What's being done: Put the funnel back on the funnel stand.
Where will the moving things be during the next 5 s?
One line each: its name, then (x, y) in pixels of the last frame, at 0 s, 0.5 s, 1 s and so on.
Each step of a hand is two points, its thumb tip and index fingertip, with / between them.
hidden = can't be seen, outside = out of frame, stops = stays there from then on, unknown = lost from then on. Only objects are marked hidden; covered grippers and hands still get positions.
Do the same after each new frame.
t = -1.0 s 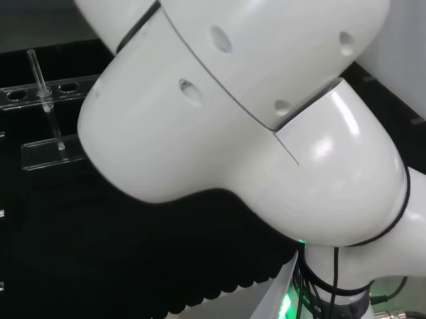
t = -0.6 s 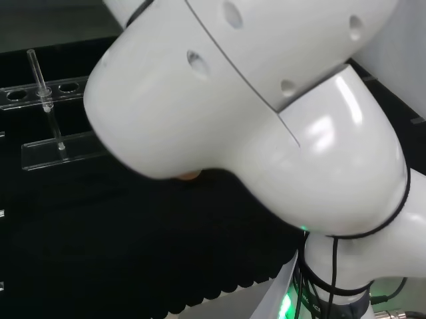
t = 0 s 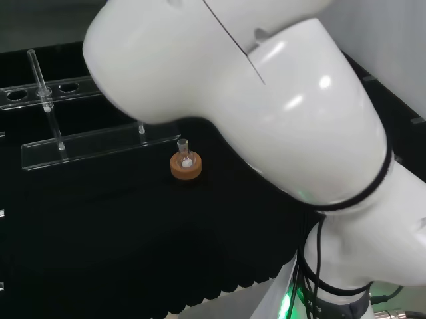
robot hand: (154, 42)/(186, 47) (144, 32)/(176, 37) (141, 38)/(173, 43) (141, 47)/(173, 51) (141, 54)/(173, 59) (141, 58)/(174, 63) (139, 59)/(175, 66) (136, 58)/(177, 68) (147, 60)/(188, 71) (166, 63)/(206, 75) (191, 72)/(231, 85)

